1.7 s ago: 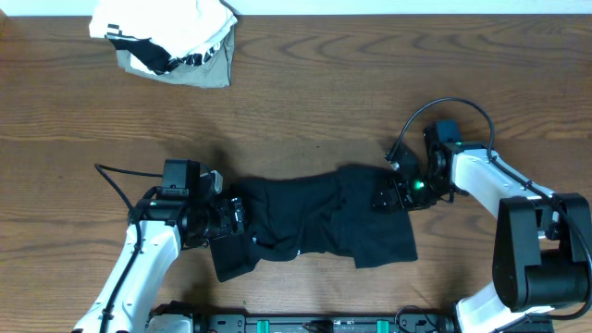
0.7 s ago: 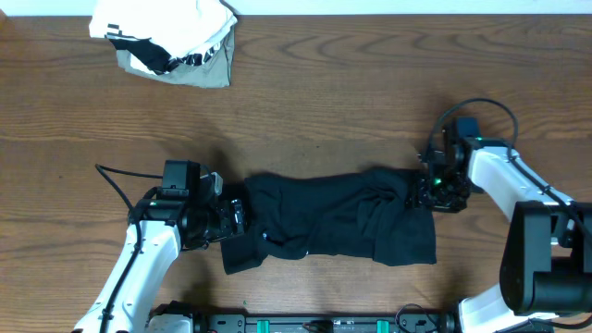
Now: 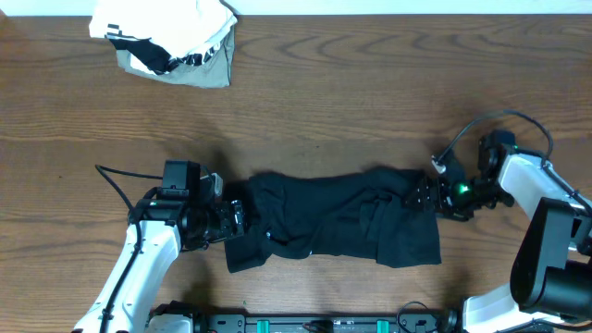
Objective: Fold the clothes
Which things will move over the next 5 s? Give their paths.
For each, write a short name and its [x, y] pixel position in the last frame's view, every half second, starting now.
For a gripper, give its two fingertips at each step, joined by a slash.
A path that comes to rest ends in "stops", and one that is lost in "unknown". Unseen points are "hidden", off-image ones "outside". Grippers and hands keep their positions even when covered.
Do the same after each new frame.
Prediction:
black garment: [333, 217] [331, 217] [330, 218] [342, 215] [353, 213] [346, 213] [334, 214] [327, 214] [328, 213] [327, 212] [322, 210]
robot's right gripper: [403, 205]/[426, 213] [394, 208]/[415, 217] [402, 220]/[408, 223] [419, 217]/[419, 217] [445, 205]/[446, 205] [418, 211]/[420, 211] [381, 218]/[383, 218] [360, 212]/[379, 212] [379, 184]/[427, 188] [362, 198]/[401, 206] [367, 187]/[370, 188]

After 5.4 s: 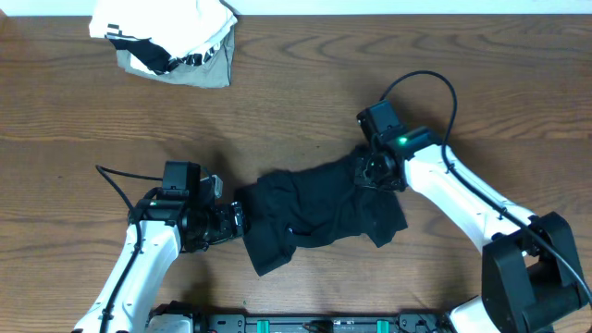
robot's left gripper: [217, 234]/[250, 225] [217, 234]/[250, 225] [217, 235]/[250, 226] [217, 235]/[250, 226] [217, 237]/[250, 228] [217, 238]/[249, 229] [217, 238]/[250, 229] [217, 238]/[250, 229] [221, 240]/[253, 231] [225, 237]/[255, 224] [243, 236]/[267, 221]
robot's right gripper: [361, 179]/[368, 180] [321, 188]/[338, 186] [307, 176]/[333, 172] [326, 157]/[339, 156] [315, 168]/[320, 168] [330, 168]/[341, 168] [361, 194]/[363, 194] [353, 233]/[357, 234] [357, 242]/[358, 242] [350, 202]/[394, 200] [351, 202]/[396, 198]

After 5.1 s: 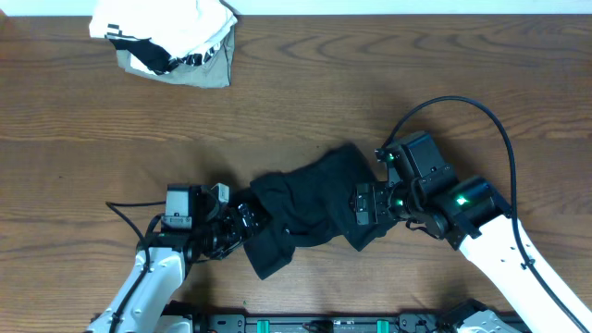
robot's left gripper: [246, 237]/[269, 222] [250, 236]/[271, 219] [251, 234]/[271, 217] [250, 236]/[270, 218] [250, 236]/[270, 218] [250, 234]/[270, 216] [259, 225]/[280, 210] [262, 224]/[274, 215] [266, 222]/[266, 222] [263, 227]/[264, 227] [247, 213]/[247, 213]
robot's right gripper: [351, 202]/[396, 198] [340, 187]/[378, 182] [314, 191]/[322, 190] [299, 206]/[305, 205] [287, 217]/[292, 217] [277, 227]/[283, 226] [280, 228]/[282, 228] [285, 229]/[285, 229] [305, 211]/[309, 211] [360, 198]/[365, 198] [379, 177]/[383, 177]

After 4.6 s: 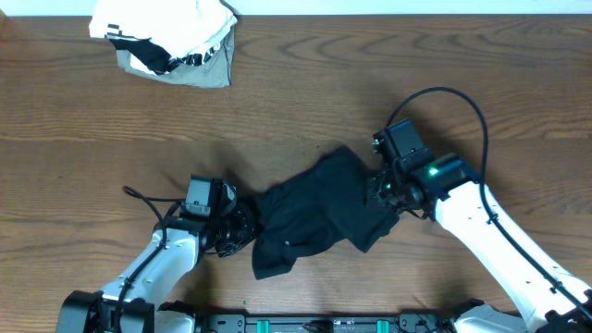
black garment: [317, 208] [300, 205] [256, 203] [263, 204] [274, 205] [279, 204] stops
robot's left gripper: [261, 230]/[261, 229] [240, 211]/[240, 211] [206, 189]/[207, 188] [231, 192]/[232, 192] [255, 194]/[256, 194] [261, 185]/[262, 185] [278, 187]/[279, 186] [290, 185]/[303, 182] [277, 179]/[298, 176] [165, 201]/[206, 175] [165, 209]/[211, 182]
robot's right gripper: [368, 194]/[378, 195] [379, 177]/[383, 177] [372, 179]/[372, 179] [362, 177]/[363, 177] [355, 184]/[355, 184] [324, 192]/[324, 192] [314, 196]/[314, 196] [313, 197]/[313, 197] [339, 194]/[339, 194] [299, 162]/[303, 160] [255, 193]/[257, 192]

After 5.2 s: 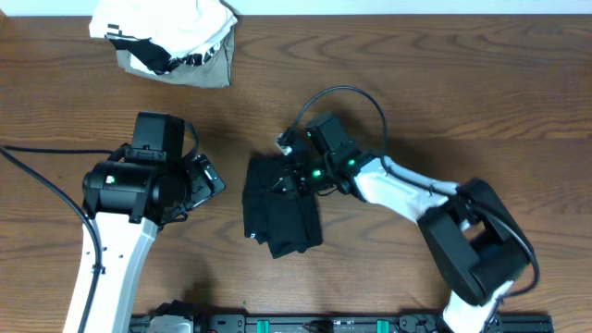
robot's left gripper: [166, 209]/[212, 182] [166, 209]/[212, 182] [166, 209]/[212, 182] [166, 210]/[212, 184] [166, 210]/[212, 184] [166, 210]/[212, 184] [166, 212]/[212, 186] [168, 196]/[215, 174] [218, 193]/[257, 179] [240, 199]/[271, 188] [253, 205]/[280, 193]
robot's right gripper: [269, 192]/[272, 191] [287, 189]/[288, 189] [272, 195]/[275, 193] [265, 229]/[267, 229] [267, 191]/[272, 189] [266, 165]/[272, 162] [269, 174]/[273, 173] [290, 149]/[312, 145] [361, 182]/[404, 186] [372, 187]/[418, 191] [373, 187]/[418, 190]

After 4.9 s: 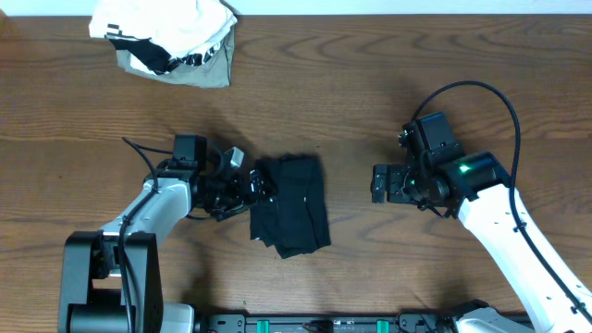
black garment: [290, 204] [295, 203] [299, 203] [299, 203] [303, 203] [305, 203] [305, 203] [306, 202] [308, 201] [301, 147] [264, 50]
robot's left gripper: [250, 205]/[278, 193] [261, 207]/[285, 194] [270, 204]/[289, 189] [270, 204]/[288, 190] [271, 204]/[289, 191] [282, 206]/[300, 195] [285, 207]/[301, 198] [290, 203]/[301, 198] [299, 202]/[301, 202] [294, 147]/[296, 146] [248, 31]/[251, 29]
robot's right gripper: [373, 187]/[419, 191] [373, 187]/[418, 190] [360, 182]/[403, 190] [368, 212]/[374, 214] [345, 208]/[346, 208] [334, 209]/[334, 209] [332, 210]/[333, 210] [331, 210]/[332, 210] [332, 213]/[334, 213] [366, 214]/[368, 215] [376, 216]/[378, 217]

